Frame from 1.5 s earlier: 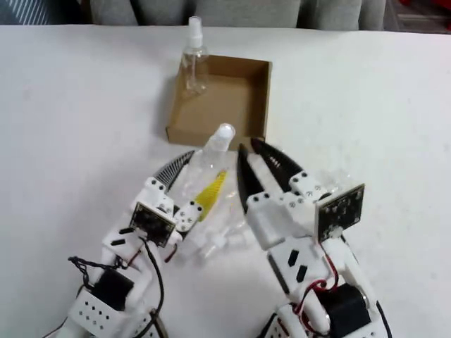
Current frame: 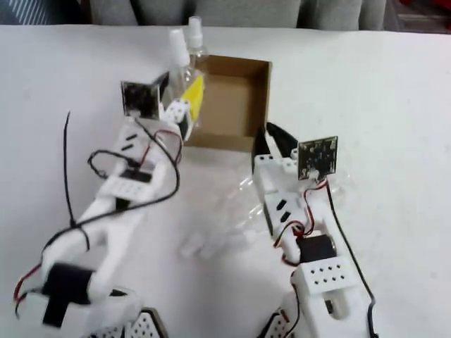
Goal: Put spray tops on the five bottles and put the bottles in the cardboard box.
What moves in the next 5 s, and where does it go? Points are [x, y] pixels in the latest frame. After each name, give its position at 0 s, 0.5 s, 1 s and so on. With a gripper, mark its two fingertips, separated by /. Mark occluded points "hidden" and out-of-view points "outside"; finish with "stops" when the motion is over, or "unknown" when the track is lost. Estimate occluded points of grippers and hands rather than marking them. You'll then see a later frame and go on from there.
clear bottle with spray top: [184, 76] [187, 76] [191, 76] [193, 78] [188, 74] [188, 75] [187, 78] [188, 81] stops
left gripper: [173, 70]/[202, 75] [177, 69]/[206, 74] [180, 67]/[209, 73] [184, 68]/[212, 75] [177, 66]/[206, 69] [177, 67]/[206, 70] [176, 71]/[206, 74] [175, 78]/[206, 82] [175, 82]/[209, 87] [174, 81]/[210, 87] [180, 100]/[214, 110]
right gripper: [261, 126]/[268, 123] [281, 121]/[288, 120] [302, 116]/[307, 117] stops

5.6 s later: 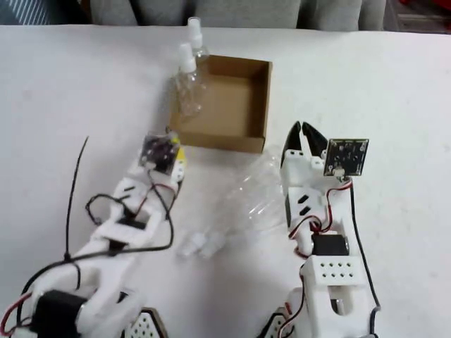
clear plastic bottle: [248, 182] [248, 182] [248, 182] [245, 184] [239, 187] [236, 188] [231, 191] [219, 196] [209, 203] [207, 205] [206, 206]
clear plastic bottle: [261, 204] [261, 204] [261, 204] [261, 205] [260, 206] [259, 206] [254, 210] [245, 216] [238, 223] [242, 227] [245, 229]
white spray top: [214, 244] [214, 244] [214, 244] [214, 244] [214, 244] [214, 244] [213, 245] [209, 251] [201, 263] stops
white spray top: [243, 238] [243, 238] [243, 238] [243, 238] [243, 238] [243, 238] [243, 240] [244, 248] [245, 258] [246, 260] [247, 263]
left gripper: [168, 129]/[181, 144] [134, 168]/[142, 169] [133, 194]/[144, 197] [134, 196]/[145, 198] [133, 194]/[144, 197] [131, 193]/[142, 196] [128, 192]/[140, 195] stops
right gripper: [298, 121]/[304, 122] [292, 130]/[299, 131] [297, 139]/[306, 140] [292, 156]/[302, 157] [283, 166]/[293, 166] [282, 169]/[291, 168] [275, 172]/[285, 170] [261, 177]/[270, 174] [250, 184]/[259, 180] [244, 200]/[255, 189] [233, 227]/[245, 206]

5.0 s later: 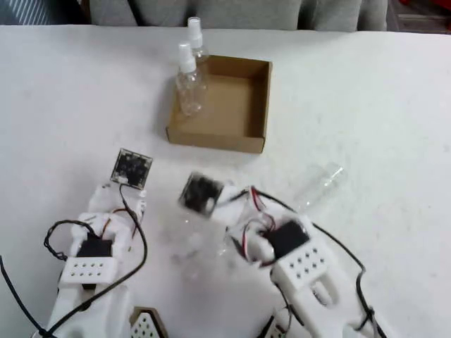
clear plastic bottle: [206, 206] [206, 206] [206, 206] [206, 206] [207, 205] [239, 179] [254, 155] [238, 153] [212, 166] [187, 178] [170, 189]
left gripper: [128, 191]/[139, 194] [128, 191]/[139, 194] [128, 191]/[139, 194] [128, 191]/[139, 194] [125, 187]/[136, 190] [125, 188]/[137, 191] [115, 176]/[126, 178] [103, 164]/[114, 164] [102, 167]/[114, 164] [101, 170]/[115, 165] [102, 166]/[116, 160]
right gripper: [233, 227]/[245, 206] [225, 238]/[225, 195] [215, 236]/[212, 191] [210, 230]/[204, 189] [210, 222]/[204, 190] [233, 191]/[247, 171] [239, 164]/[269, 155] [220, 162]/[253, 157] [197, 176]/[229, 168] [174, 189]/[206, 179] [196, 181]/[233, 171]

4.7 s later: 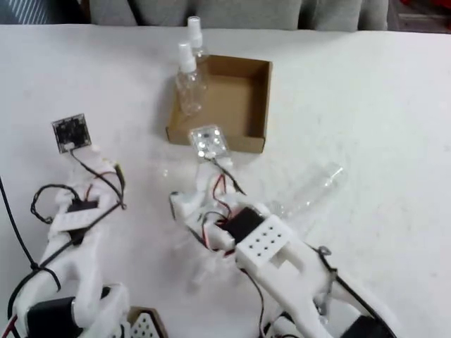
left gripper: [102, 172]/[116, 165] [101, 160]/[115, 155] [122, 167]/[136, 161] [144, 168]/[156, 160] [145, 173]/[163, 162] [146, 184]/[175, 164] [144, 190]/[177, 167] [143, 191]/[181, 166] [142, 194]/[184, 169] [141, 193]/[183, 171] [137, 191]/[178, 171]
right gripper: [171, 195]/[210, 182] [218, 168]/[253, 162] [233, 159]/[267, 155] [233, 158]/[267, 155] [233, 158]/[267, 155] stops

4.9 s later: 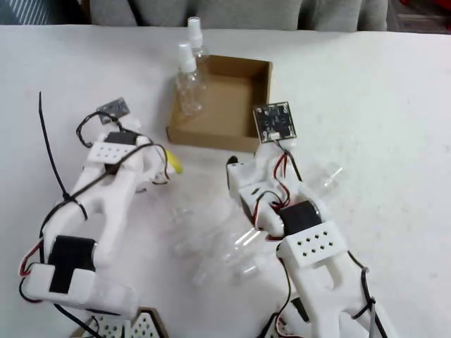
clear plastic bottle: [168, 192] [159, 187] [150, 182] [128, 173] [112, 168] [108, 168] stops
left gripper: [138, 192]/[181, 173] [133, 188]/[171, 168] [127, 185]/[161, 163] [108, 180]/[135, 156] [92, 175]/[116, 148] stops
right gripper: [233, 157]/[264, 154] [230, 162]/[260, 155] [227, 166]/[256, 156] [213, 188]/[236, 168] [195, 265]/[196, 231] [203, 275]/[197, 245] [199, 263]/[192, 233] [197, 256]/[187, 223] [199, 252]/[188, 222] [199, 245]/[192, 227] [201, 231]/[200, 220]

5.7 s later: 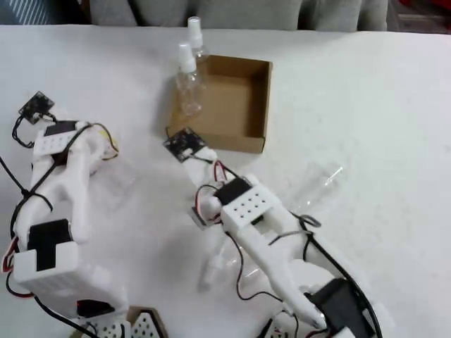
clear plastic bottle: [108, 168] [108, 168] [108, 168] [108, 168] [109, 167] [113, 162] [118, 157] [151, 162] [182, 172] [179, 179] [178, 184]
white spray top: hidden hidden hidden hidden hidden hidden [237, 187] [257, 171] [281, 150] [288, 134] [292, 125]
left gripper: [90, 175]/[114, 146] [90, 175]/[115, 147] [90, 175]/[116, 148] [90, 175]/[116, 148] [91, 173]/[117, 147] [97, 164]/[126, 143] [102, 155]/[134, 138] [139, 153]/[173, 150] [173, 156]/[209, 166] [173, 161]/[208, 171] [173, 164]/[208, 175]
right gripper: [205, 206]/[214, 198] [204, 210]/[211, 200] [203, 212]/[209, 201] [202, 212]/[206, 200] [201, 208]/[206, 197] [211, 199]/[220, 189] [221, 191]/[233, 181] [246, 171]/[263, 164] [267, 148]/[289, 147] [270, 132]/[293, 135] [272, 123]/[296, 127]

